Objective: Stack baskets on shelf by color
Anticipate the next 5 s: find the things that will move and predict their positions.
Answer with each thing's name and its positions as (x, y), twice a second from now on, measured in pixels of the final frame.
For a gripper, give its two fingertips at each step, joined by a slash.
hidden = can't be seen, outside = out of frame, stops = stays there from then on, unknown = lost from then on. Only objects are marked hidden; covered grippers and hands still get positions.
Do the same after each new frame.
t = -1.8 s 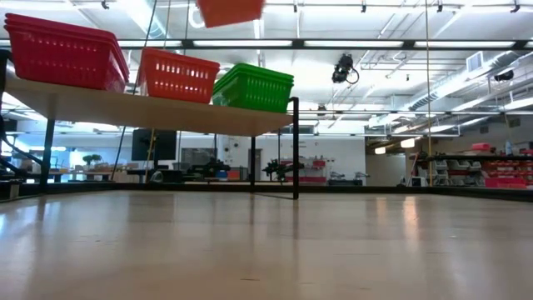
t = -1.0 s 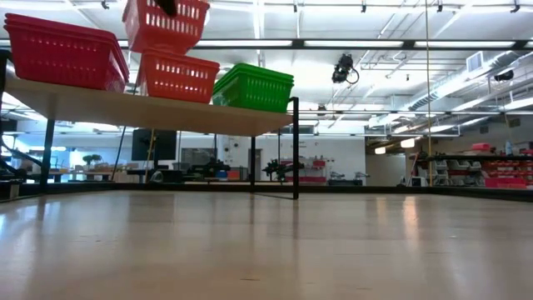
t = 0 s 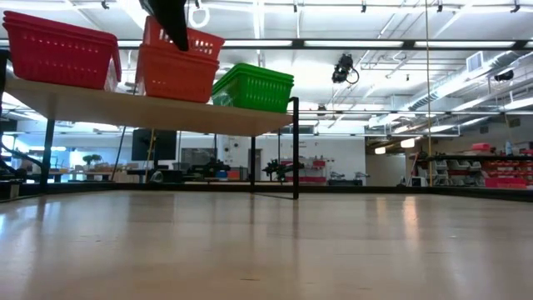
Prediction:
orange plastic basket: (181, 51) (180, 61) (180, 67) stops
left gripper: outside outside outside outside outside outside outside outside (84, 10)/(37, 0) (97, 11)/(44, 0) (105, 14)/(32, 3)
right gripper: (185, 51)/(182, 49) (192, 39)/(194, 37) outside (473, 88)/(503, 79) (459, 55)/(473, 55) (483, 14)/(490, 17) outside (491, 2)/(495, 7) (473, 24)/(476, 29) (461, 29)/(464, 34) (470, 23)/(472, 28)

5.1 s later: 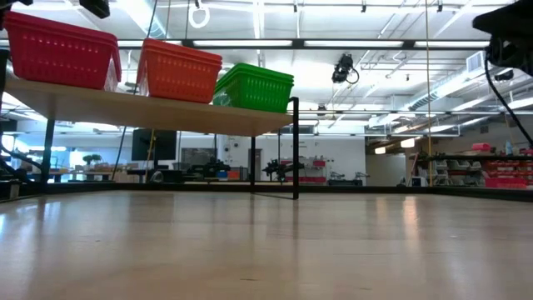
left gripper: (106, 15)/(29, 3) (111, 7)/(38, 0) (112, 8)/(38, 1) (113, 10)/(39, 1) (116, 12)/(42, 2) (118, 12)/(44, 2) (110, 14)/(35, 5) (94, 20)/(21, 11) (85, 23)/(16, 12) (80, 23)/(11, 12) (76, 16)/(7, 8)
right gripper: (472, 22)/(475, 27) (487, 22)/(491, 30) (494, 17)/(500, 31) (471, 23)/(486, 43) (428, 58)/(454, 84) (434, 74)/(457, 103) (434, 88)/(460, 116) (434, 90)/(462, 119) stops

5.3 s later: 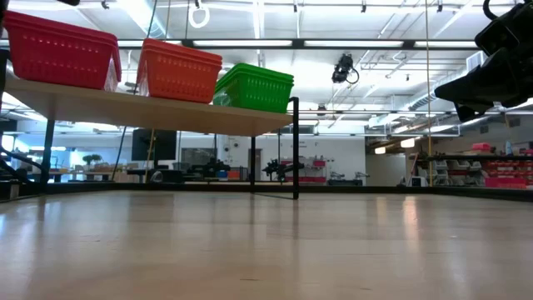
left gripper: (75, 4)/(5, 2) (83, 22)/(15, 8) (86, 24)/(20, 11) (90, 30)/(29, 16) (93, 35)/(37, 20) stops

